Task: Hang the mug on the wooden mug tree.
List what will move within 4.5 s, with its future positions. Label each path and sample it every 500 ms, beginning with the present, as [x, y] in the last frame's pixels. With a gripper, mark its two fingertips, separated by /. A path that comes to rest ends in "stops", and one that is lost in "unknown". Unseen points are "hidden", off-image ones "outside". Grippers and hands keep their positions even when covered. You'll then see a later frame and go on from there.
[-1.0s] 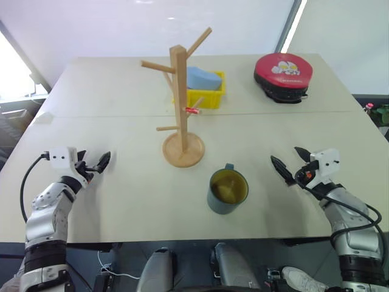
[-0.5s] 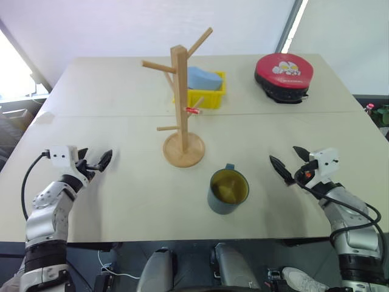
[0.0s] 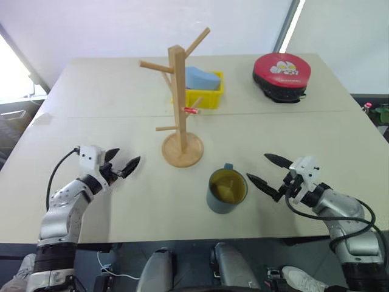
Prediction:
blue mug with yellow interior: [227, 190] [227, 190] [226, 192] [224, 193] [221, 187] [214, 155] [196, 138] [190, 130] [186, 131] [193, 133]
left gripper: [120, 148]/[140, 156] [151, 159]/[166, 177] [155, 161]/[170, 181] [157, 167]/[170, 188] [156, 168]/[168, 189] [153, 164]/[167, 184] [148, 134]/[165, 154] [150, 132]/[166, 153] [152, 129]/[168, 151] [142, 130]/[160, 148]
right gripper: [264, 154]/[246, 173] [242, 151]/[233, 172] [236, 153]/[228, 173] [229, 153]/[223, 175] [224, 166]/[222, 170] [223, 131]/[221, 135] [208, 113]/[207, 117] [201, 106]/[200, 109] [194, 107]/[193, 111] [226, 102]/[218, 116]

